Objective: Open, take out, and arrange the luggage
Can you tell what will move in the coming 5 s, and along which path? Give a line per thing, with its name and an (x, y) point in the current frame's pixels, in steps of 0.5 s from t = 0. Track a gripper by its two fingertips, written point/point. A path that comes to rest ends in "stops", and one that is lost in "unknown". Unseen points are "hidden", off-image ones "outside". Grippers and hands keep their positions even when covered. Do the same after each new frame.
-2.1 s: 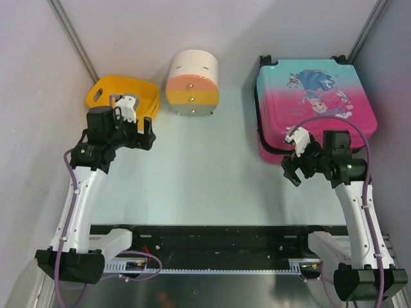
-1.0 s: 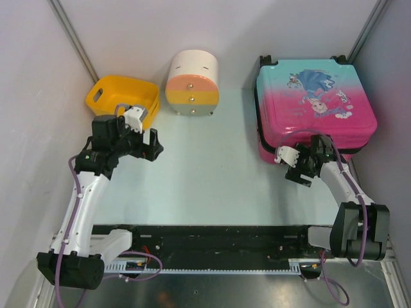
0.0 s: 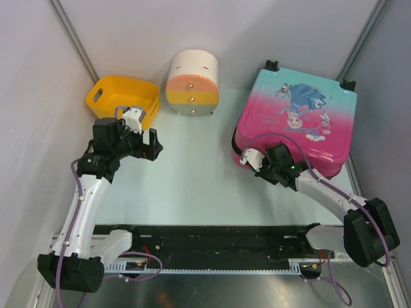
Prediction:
pink and teal suitcase: (295, 123) (294, 125) (293, 126) (293, 126) (253, 121) (251, 121) (251, 121) (251, 122) (248, 123) (245, 125) (243, 125)
round three-drawer cabinet: (192, 83) (192, 83) (192, 83) (192, 83) (185, 79) stops
robot's left gripper: (141, 140)/(162, 146) (141, 139)/(162, 144) (165, 142)/(183, 150) (173, 152)/(189, 160) (175, 157)/(191, 162) (182, 161)/(197, 156) (201, 161)/(211, 156) (209, 157)/(209, 157) (204, 158)/(204, 158) (198, 160)/(199, 159) (195, 161)/(196, 160)
robot's right gripper: (265, 175)/(266, 174) (239, 170)/(250, 154) (322, 118)/(348, 115) (327, 137)/(343, 144) (260, 169)/(269, 164) (289, 156)/(307, 151) (324, 151)/(346, 153) (334, 168)/(354, 170) (312, 176)/(324, 168) (305, 175)/(322, 165) (297, 171)/(307, 161)

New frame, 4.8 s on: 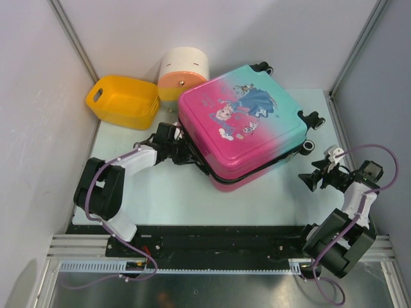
pink and teal suitcase: (243, 125) (243, 125) (243, 125) (243, 125) (243, 125) (243, 125) (243, 125) (239, 128) (231, 130) (228, 130) (227, 130)
robot's left gripper: (195, 161)/(196, 160) (195, 161)/(196, 160) (195, 161)/(196, 160) (195, 161)/(196, 161) (195, 161)/(196, 160) (195, 161)/(196, 160) (195, 161)/(196, 161) (186, 162)/(187, 161) (172, 162)/(174, 162) stops
robot's right gripper: (299, 174)/(311, 162) (295, 165)/(305, 157) (291, 157)/(300, 150) (288, 156)/(298, 149) (298, 154)/(298, 154) (290, 157)/(292, 155) (292, 154)/(292, 154) (302, 159)/(302, 159) (298, 158)/(298, 158) (296, 147)/(296, 147) (285, 137)/(285, 137)

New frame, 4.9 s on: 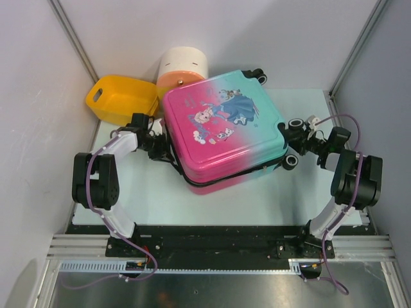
pink and teal suitcase: (227, 130) (227, 130) (227, 130) (227, 130) (233, 131) (240, 134) (246, 138) (247, 138) (247, 138) (249, 139) (262, 143)
round three-drawer cabinet: (182, 80) (182, 80) (182, 80) (182, 80) (182, 80) (187, 81) (191, 82) (190, 82) (187, 82) (189, 82) (193, 84)
robot's left gripper: (170, 161)/(171, 160) (170, 160)/(172, 160) (161, 156)/(173, 154) (149, 142)/(165, 138) (166, 143)/(180, 142) (186, 132)/(200, 134) (183, 103)/(197, 107) (173, 93)/(186, 93) (156, 90)/(171, 91) (200, 104)/(212, 108) (223, 96)/(232, 100)
robot's right gripper: (286, 139)/(286, 139) (277, 123)/(278, 123) (273, 124)/(280, 122) (292, 111)/(304, 109) (289, 132)/(296, 130) (300, 153)/(307, 147) (295, 160)/(301, 152) (296, 163)/(303, 154) (302, 165)/(309, 156) (316, 170)/(324, 161) (319, 172)/(327, 164)

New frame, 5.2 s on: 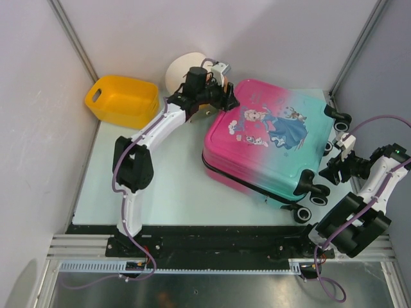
pink and teal suitcase: (269, 145) (268, 144) (252, 136) (247, 134) stops
robot's left gripper: (230, 99)/(240, 104) (181, 99)/(191, 99) (166, 104)/(180, 105) (169, 121)/(182, 126) (191, 126)/(203, 139) (191, 128)/(203, 140) (197, 133)/(208, 146) (239, 168)/(231, 194) (259, 176)/(244, 197) (263, 181)/(247, 201) (260, 181)/(252, 191)
robot's right gripper: (319, 172)/(327, 164) (311, 174)/(317, 164) (278, 182)/(280, 171) (268, 184)/(272, 168) (289, 182)/(297, 174) (272, 187)/(281, 177) (273, 173)/(278, 169) (276, 173)/(276, 173) (275, 173)/(275, 173) (271, 173)/(272, 172) (276, 172)/(276, 172)

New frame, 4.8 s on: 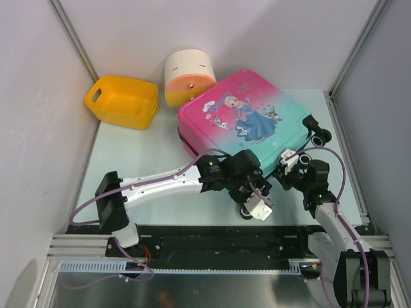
pink and teal suitcase: (247, 134) (247, 135) (248, 137) (246, 135) (239, 133) (233, 132) (229, 133) (229, 133) (229, 133) (230, 136) (244, 138)
round three-drawer cabinet: (191, 82) (191, 82) (191, 82) (190, 82) (187, 80) (180, 79) (177, 79) stops
robot's left gripper: (262, 184)/(251, 197) (255, 183)/(248, 192) (252, 184)/(244, 193) (250, 184)/(243, 192) (248, 182)/(240, 190) (245, 181)/(238, 189) (241, 182)/(227, 200) (190, 129)/(200, 151) (158, 147)/(174, 148) (173, 143)/(185, 142) (187, 134)/(200, 135)
robot's right gripper: (273, 172)/(273, 172) (288, 169)/(288, 169) (308, 157)/(308, 157) (313, 149)/(313, 149) (309, 135)/(309, 135) (296, 125)/(296, 124) (314, 117)/(325, 111) (312, 87)/(328, 81) (287, 103)/(299, 100) (286, 127)/(293, 122) (305, 152)/(310, 146)

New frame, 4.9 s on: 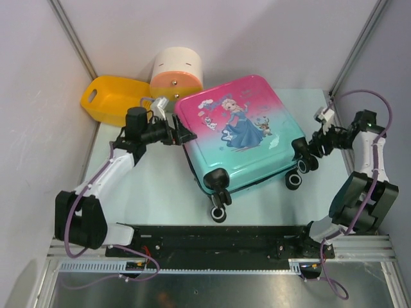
pink and teal suitcase: (241, 139) (266, 137) (261, 137) (236, 142) (251, 139) stops
robot's left gripper: (185, 136)/(197, 136) (208, 122)/(220, 127) (176, 123)/(191, 128) (186, 122)/(198, 123) (207, 107)/(218, 111) (187, 109)/(201, 118) (185, 117)/(199, 126) (183, 119)/(198, 127) (178, 132)/(192, 143) (174, 144)/(188, 158) (174, 144)/(188, 159)
robot's right gripper: (302, 149)/(307, 142) (327, 152)/(334, 148) (314, 155)/(319, 148) (287, 175)/(289, 165) (296, 176)/(299, 168) (295, 180)/(302, 167) (287, 200)/(295, 184) (288, 191)/(293, 184) (296, 183)/(296, 183) (289, 190)/(294, 182) (287, 193)/(296, 179)

